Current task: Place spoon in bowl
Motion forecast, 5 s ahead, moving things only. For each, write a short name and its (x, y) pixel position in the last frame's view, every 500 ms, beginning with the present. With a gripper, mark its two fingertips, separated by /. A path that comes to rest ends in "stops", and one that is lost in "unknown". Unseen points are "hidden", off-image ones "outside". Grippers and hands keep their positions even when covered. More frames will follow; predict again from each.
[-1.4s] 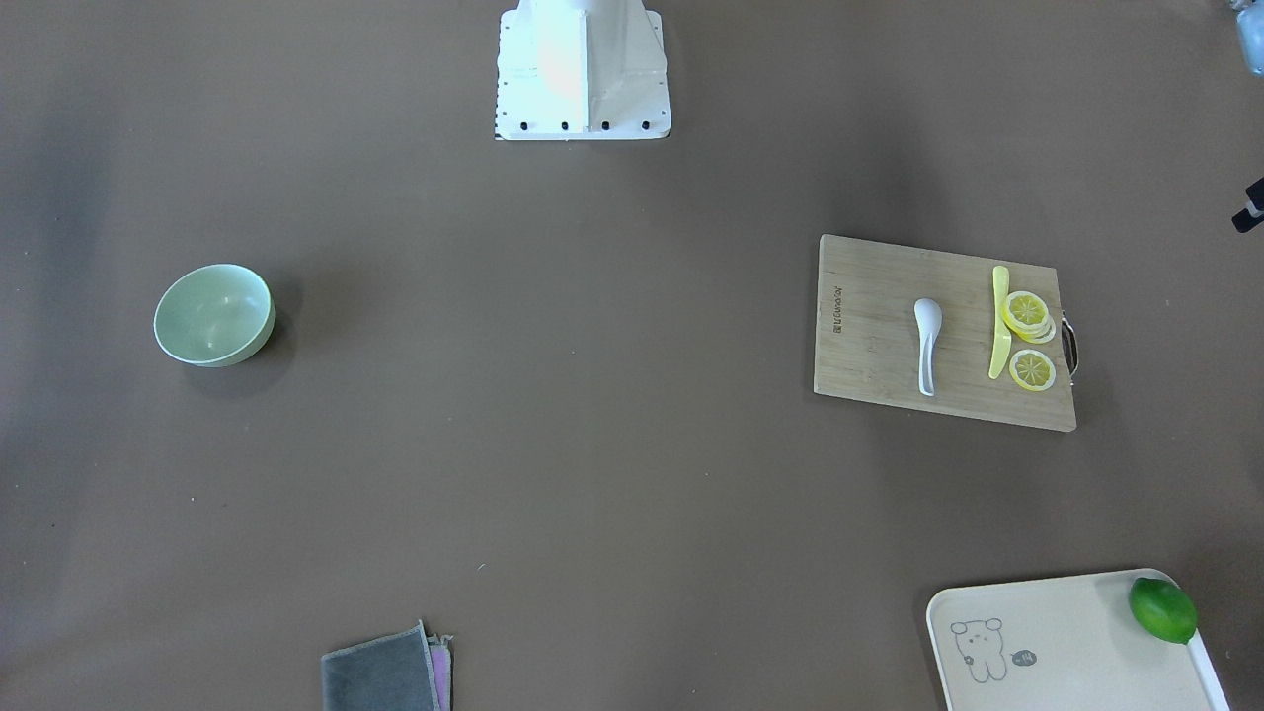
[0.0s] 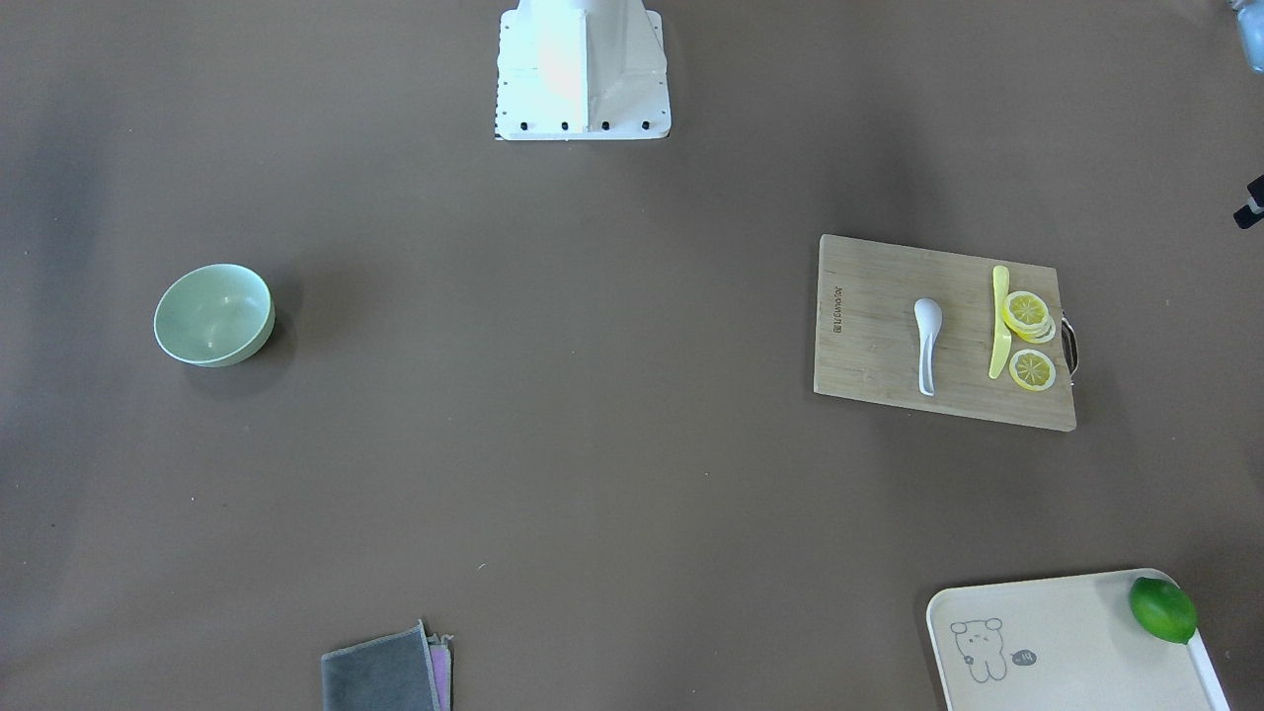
light green bowl: (213, 316) (213, 316) (213, 316) (213, 316) (213, 316) (213, 316) (213, 316) (214, 316) (225, 311) (254, 301) (350, 320)
robot's right gripper: outside outside outside (40, 312)/outside (120, 343)/(44, 355) (173, 329)/(103, 340) (201, 319)/(133, 332) (210, 317)/(158, 326) (205, 318)/(186, 321) (227, 302)/(224, 303) (300, 307)/(297, 308)

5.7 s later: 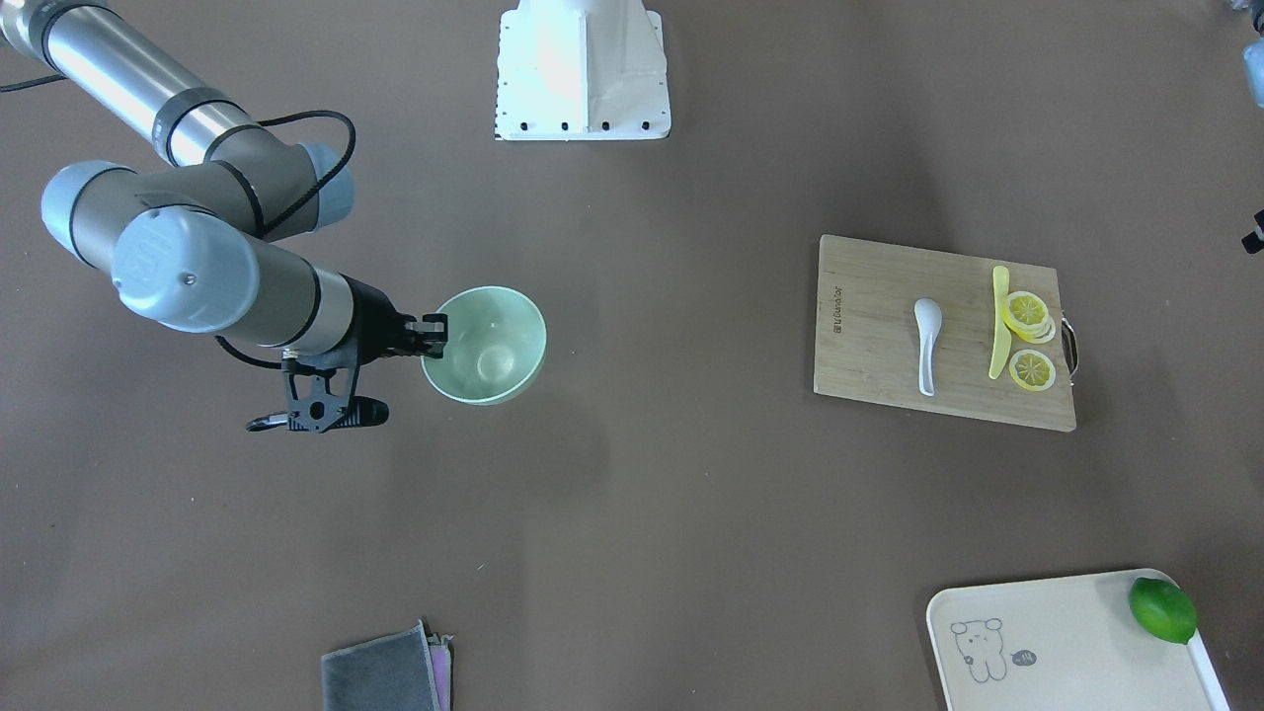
light green bowl: (484, 346) (553, 330) (614, 316) (608, 315) (602, 314) (602, 317) (610, 326) stops
robot's left gripper: outside/(1249, 248) outside/(1239, 250) (1209, 263)/(1151, 258) (1084, 279)/(1026, 275) (1031, 280)/(972, 277) (1003, 281)/(944, 280) (998, 281)/(940, 280) (944, 275)/(885, 274) (926, 269)/(864, 261) (971, 281)/(903, 267) (968, 305)/(901, 291)
robot's right gripper: (439, 350)/(435, 351) (528, 346)/(525, 346) (572, 320)/(568, 321) (573, 316)/(569, 316) (565, 321)/(562, 321) (565, 332)/(551, 333) (577, 334)/(520, 338) (566, 337)/(501, 340) (553, 340)/(489, 342) (545, 341)/(481, 342) (542, 340)/(479, 341)

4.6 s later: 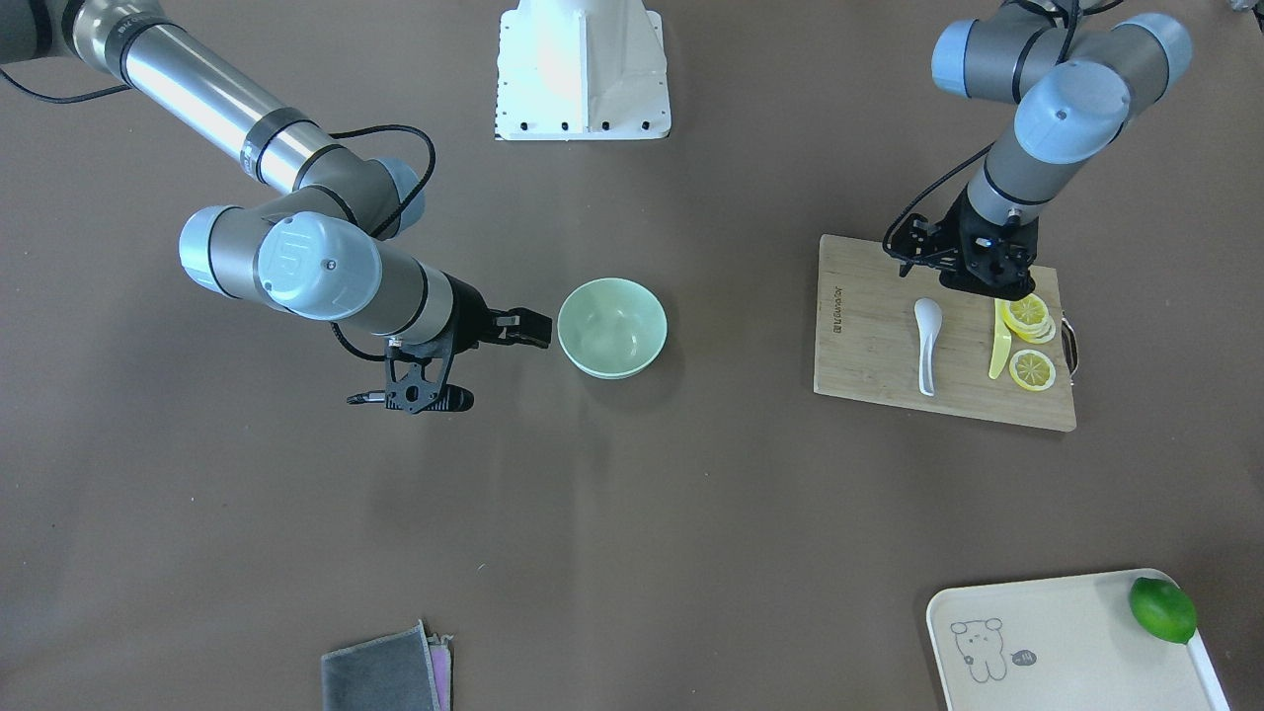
white spoon: (926, 342) (926, 342) (926, 342) (926, 342) (926, 342) (926, 342) (925, 343) (924, 343) (911, 335) (888, 321) (793, 311)
robot's left gripper: (972, 287)/(904, 274) (968, 309)/(900, 294) (963, 319)/(897, 305) (958, 326)/(898, 312) (958, 327)/(899, 314) (957, 329)/(901, 316) (954, 333)/(900, 321) (933, 333)/(909, 327) (925, 326)/(900, 319) (900, 301)/(874, 296) (815, 285)/(789, 284)
robot's right gripper: (544, 341)/(480, 342) (543, 339)/(479, 341) (543, 339)/(479, 340) (544, 338)/(480, 340) (528, 342)/(464, 343) (456, 353)/(392, 352) (372, 380)/(307, 387) (313, 407)/(243, 417) (228, 405)/(138, 424) (89, 355)/outside outside

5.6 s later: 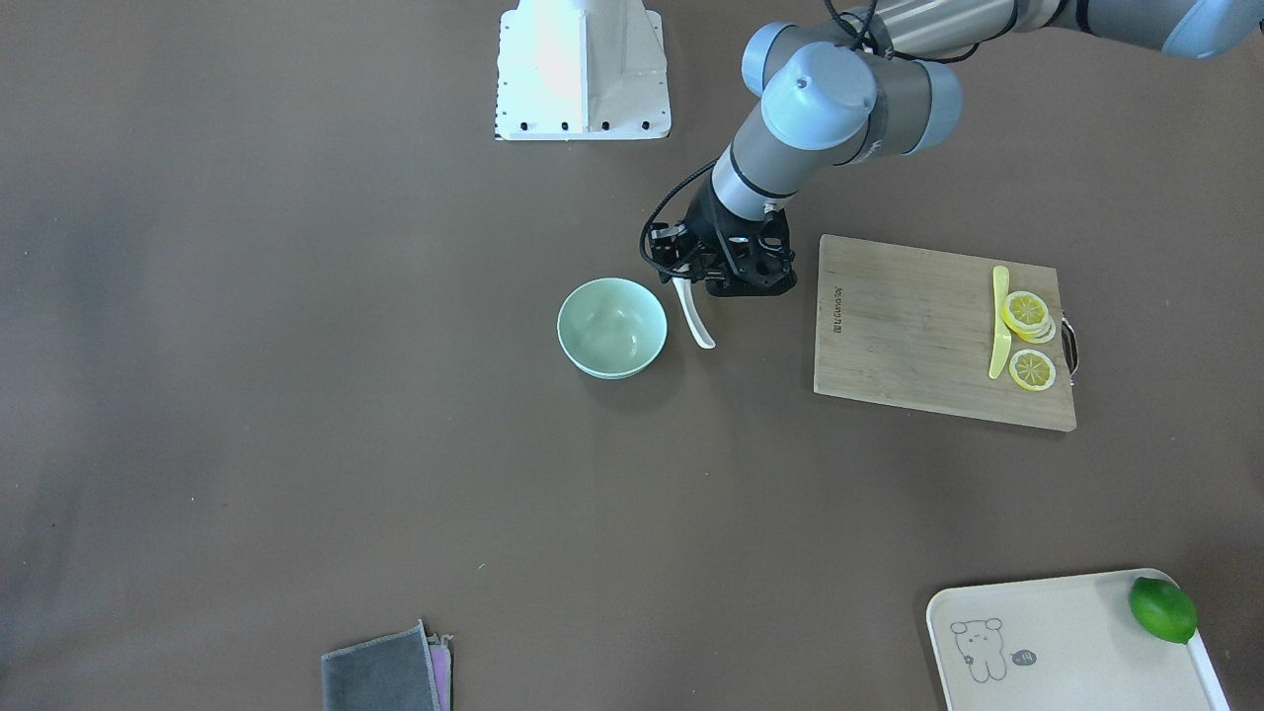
white spoon: (687, 300) (665, 318) (642, 337) (625, 349) stops
robot's left gripper: (688, 278)/(663, 277) (651, 304)/(626, 304) (635, 314)/(610, 314) (627, 329)/(601, 329) (676, 312)/(610, 313) (770, 293)/(701, 298) (955, 288)/(875, 288) (1191, 283)/(1107, 287) outside/(1244, 277) outside outside

